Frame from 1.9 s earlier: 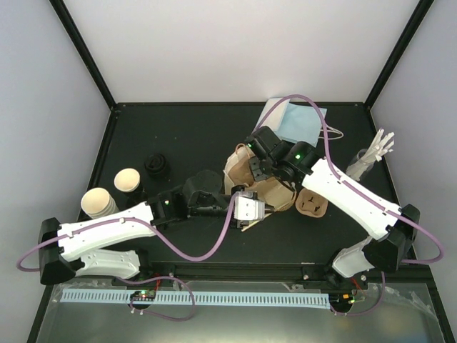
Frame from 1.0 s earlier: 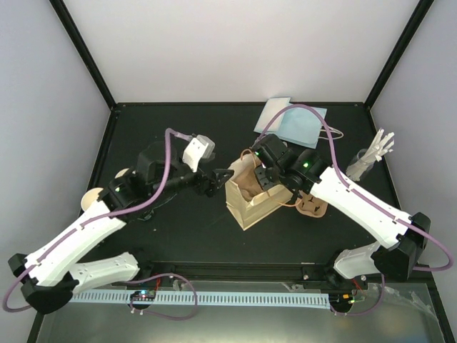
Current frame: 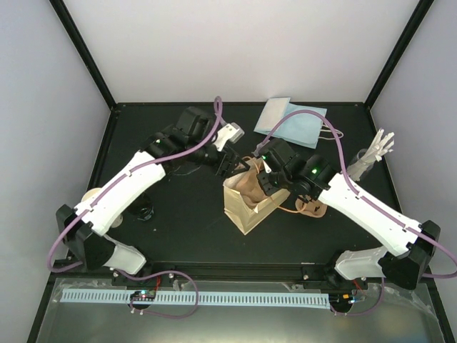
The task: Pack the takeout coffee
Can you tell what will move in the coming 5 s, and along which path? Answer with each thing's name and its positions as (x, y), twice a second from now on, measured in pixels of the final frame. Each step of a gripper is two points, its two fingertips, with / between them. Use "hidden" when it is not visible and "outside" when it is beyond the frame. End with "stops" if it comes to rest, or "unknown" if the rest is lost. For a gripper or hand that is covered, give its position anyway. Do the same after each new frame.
brown paper bag: (255, 196) (255, 192) (256, 195) (256, 197) (256, 199) (256, 199) (256, 186) (256, 182) (256, 179) (257, 180) (258, 184)
brown pulp cup carrier: (255, 187) (255, 185) (256, 189) (255, 191) (255, 192) (255, 193) (258, 194) (256, 193) (254, 194) (254, 196) (254, 199)
left gripper: (250, 166)/(246, 170) (244, 152)/(241, 156) (241, 148)/(239, 152) (242, 151)/(240, 154) (247, 168)/(244, 172) (244, 169)/(240, 173) (241, 158)/(237, 163) (239, 154)/(235, 159) (239, 152)/(235, 157) (242, 154)/(238, 159) (245, 157)/(240, 161)
right gripper: (263, 194)/(267, 196) (264, 194)/(268, 196) (263, 195)/(267, 197) (261, 196)/(266, 199) (261, 197)/(266, 199) (261, 198)/(265, 200) (260, 200)/(264, 202) (257, 199)/(262, 201) (255, 199)/(259, 201) (253, 201)/(258, 203) (252, 205)/(256, 207)

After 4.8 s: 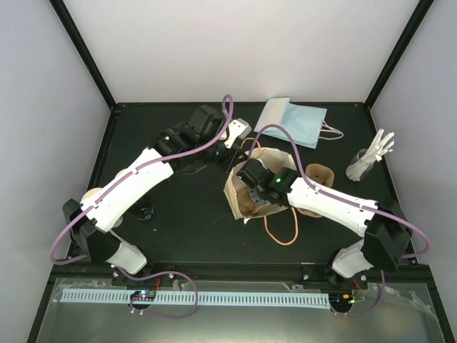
brown paper bag: (258, 183) (258, 185) (257, 186) (257, 187) (256, 190) (255, 191) (257, 191) (259, 190) (255, 192) (252, 188) (243, 168)
brown pulp cup carrier: (255, 198) (254, 200) (252, 200) hidden hidden hidden hidden hidden (254, 201) (248, 192) (237, 172)
left gripper: (245, 156)/(241, 161) (244, 158)/(240, 163) (243, 159)/(239, 163) (242, 156)/(238, 160) (239, 155)/(236, 158) (237, 158)/(234, 162) (239, 159)/(236, 162) (240, 159)/(237, 163) (242, 163)/(239, 166) (238, 160)/(235, 163) (228, 148)/(224, 152)
right gripper: (253, 204)/(257, 207) (250, 207)/(254, 209) (247, 208)/(251, 210) (245, 206)/(249, 208) (243, 206)/(247, 208) (242, 209)/(247, 211) (245, 210)/(249, 212) (245, 208)/(252, 213) (240, 197)/(251, 211) (245, 184)/(255, 201) (261, 171)/(267, 189)

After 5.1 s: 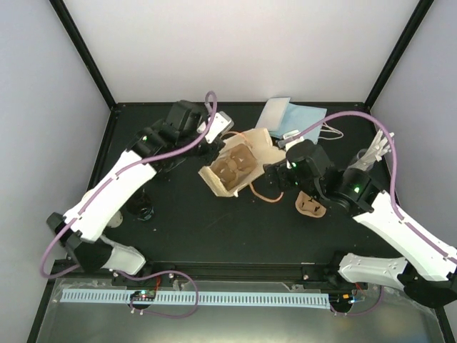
brown paper bag: (241, 162) (244, 191) (238, 206) (239, 201) (237, 193) (234, 188) (234, 189) (234, 189) (236, 191) (239, 193) (240, 197)
brown pulp cup carrier: (233, 166) (241, 186) hidden (240, 192) (235, 186) (232, 184) (233, 184) (233, 185) (234, 186) (237, 188) (239, 189)
left gripper: (225, 145)/(221, 149) (231, 187)/(228, 190) (228, 203)/(225, 206) (228, 195)/(225, 198) (223, 189)/(220, 193) (219, 186)/(216, 190) (217, 188)/(214, 191) (217, 188)/(214, 192) (218, 189)/(216, 192) (225, 189)/(222, 193) (227, 188)/(224, 191)
right gripper: (265, 168)/(270, 185) (272, 188)/(277, 204) (276, 204)/(283, 221) (265, 206)/(269, 218) (256, 200)/(252, 211) (249, 198)/(247, 208) (241, 203)/(243, 207) (236, 207)/(238, 212) (233, 208)/(235, 212) (231, 209)/(233, 213) (236, 219)/(240, 221)

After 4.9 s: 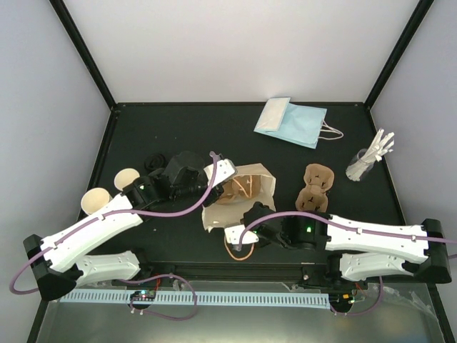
brown paper bag: (239, 197) (242, 203) (243, 204) (243, 204) (244, 204) (245, 204) (245, 205) (244, 209) (244, 213) (246, 212) (248, 212)
brown pulp cup carrier: (239, 189) (243, 194) (245, 196) (245, 196) (245, 195) (245, 195) (246, 196) (249, 198) (251, 201) stops
left gripper: (226, 188)/(223, 191) (236, 186)/(233, 190) (239, 188)/(235, 192) stops
right gripper: (236, 219)/(241, 222) (233, 218)/(237, 220) (226, 212)/(230, 214) (225, 210)/(230, 212) (227, 207)/(231, 210) (228, 203)/(231, 207) (224, 202)/(228, 206) stops

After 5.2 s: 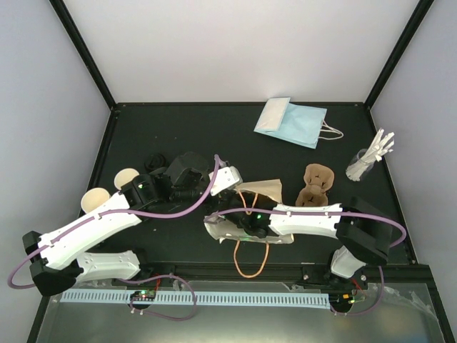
brown paper bag: (248, 212) (248, 210) (245, 205) (241, 210) (244, 220) stops
brown pulp cup carrier: (251, 200) (252, 199) (249, 197) (242, 199) (243, 206) hidden hidden hidden hidden hidden hidden
left gripper: (237, 191)/(233, 195) (238, 188)/(234, 192) (235, 183)/(231, 187) (230, 187)/(226, 192) (234, 199)/(231, 203) (239, 205)/(235, 208) stops
right gripper: (222, 203)/(226, 207) (226, 202)/(229, 206) (223, 202)/(227, 206) (216, 209)/(220, 213) (217, 219)/(220, 223) (217, 219)/(221, 223) (218, 215)/(222, 220) (219, 214)/(223, 218) (218, 216)/(221, 220) stops

